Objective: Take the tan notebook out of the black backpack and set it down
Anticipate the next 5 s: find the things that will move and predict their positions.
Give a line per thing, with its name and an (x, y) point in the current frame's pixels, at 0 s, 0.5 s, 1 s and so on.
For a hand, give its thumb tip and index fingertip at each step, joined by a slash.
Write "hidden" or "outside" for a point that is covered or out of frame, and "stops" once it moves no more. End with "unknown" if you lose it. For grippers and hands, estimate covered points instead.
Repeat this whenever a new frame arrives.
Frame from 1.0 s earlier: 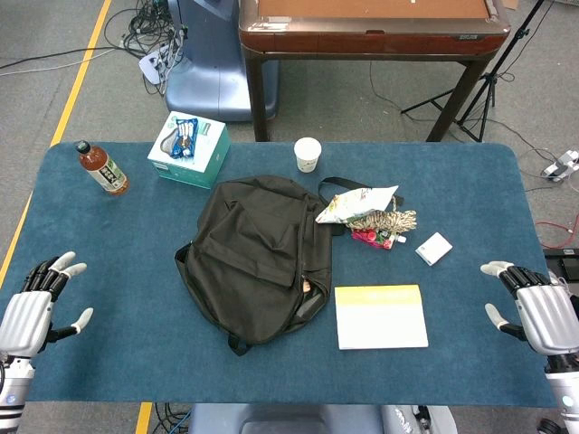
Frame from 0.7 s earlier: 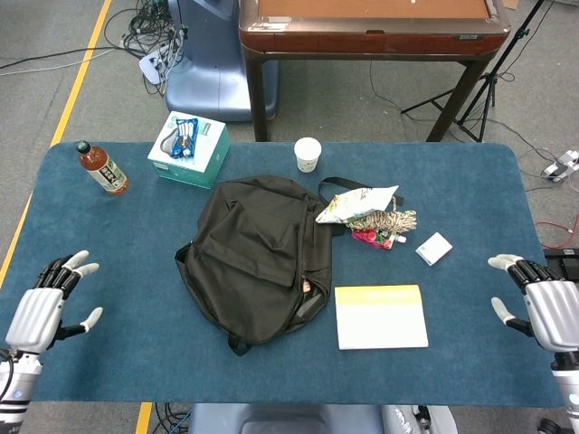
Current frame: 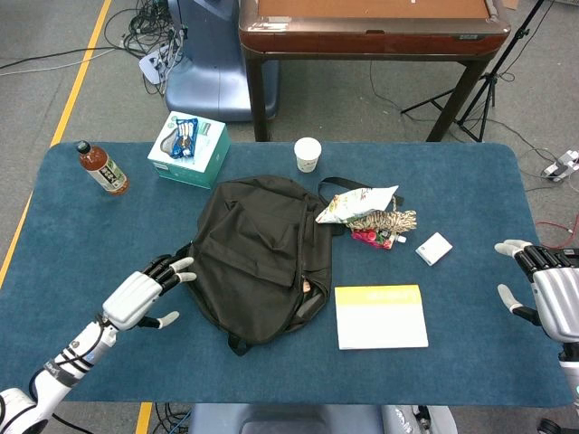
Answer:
left robot hand: (177, 314)/(195, 277) (206, 319)/(228, 282) (224, 311)/(248, 274) (235, 283)/(246, 270) (236, 255)/(244, 247) (240, 226)/(246, 217) (246, 224)/(253, 214) (245, 222)/(252, 213) (242, 222)/(250, 212) (241, 222)/(248, 212) (238, 221)/(245, 211)
right robot hand: (500, 286)/(495, 247) (504, 291)/(499, 252) (509, 295)/(507, 256) (511, 298)/(508, 259) (475, 309)/(465, 273) (395, 333)/(373, 302) (326, 339)/(301, 314) (297, 324)/(274, 302) (285, 307)/(267, 283) (283, 307)/(262, 277) (280, 302)/(261, 273)

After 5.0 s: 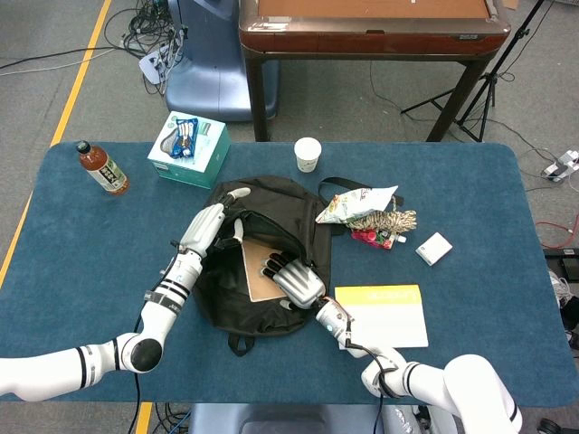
tan spiral notebook: (274, 263) (273, 262) (271, 259) (271, 254) (272, 249) (272, 248) (290, 285) (343, 307) (382, 300) (377, 301) (356, 289)
left robot hand: (238, 221)/(245, 211) (236, 220)/(243, 211) (234, 220)/(241, 211) (233, 220)/(241, 211) (233, 219)/(240, 210) (231, 217)/(238, 208) (229, 219)/(236, 210) (225, 230)/(234, 218) (238, 263)/(242, 214) (210, 266)/(212, 211) (189, 263)/(188, 207)
right robot hand: (280, 302)/(261, 273) (278, 300)/(259, 270) (276, 297)/(257, 268) (275, 289)/(259, 264) (274, 276)/(262, 262) (277, 270)/(267, 258) (295, 274)/(284, 266) (344, 277)/(326, 269) (384, 265)/(369, 258) (374, 263)/(361, 254) (349, 252)/(336, 237)

